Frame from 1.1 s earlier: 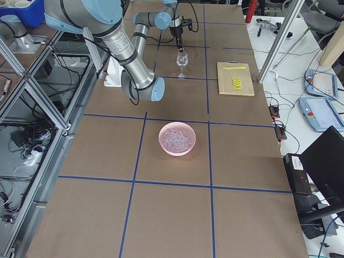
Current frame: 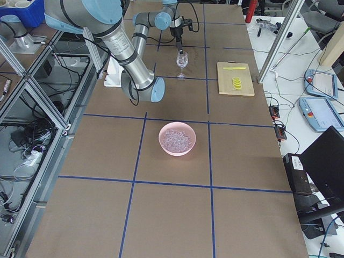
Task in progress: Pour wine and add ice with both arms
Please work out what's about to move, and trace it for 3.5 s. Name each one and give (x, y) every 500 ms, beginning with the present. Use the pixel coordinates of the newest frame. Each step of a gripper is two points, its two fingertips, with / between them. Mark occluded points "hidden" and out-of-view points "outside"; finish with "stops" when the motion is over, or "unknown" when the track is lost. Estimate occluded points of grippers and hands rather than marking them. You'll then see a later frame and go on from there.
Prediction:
clear ice cube: (182, 55) (182, 62) (182, 64) stops
robot's left gripper: outside outside outside/(186, 1) outside stops
robot's right gripper: (181, 47)/(182, 55) (191, 57)/(194, 65) (207, 82)/(214, 92) (211, 117)/(221, 129) (193, 161)/(200, 178) (185, 171)/(191, 190) stops

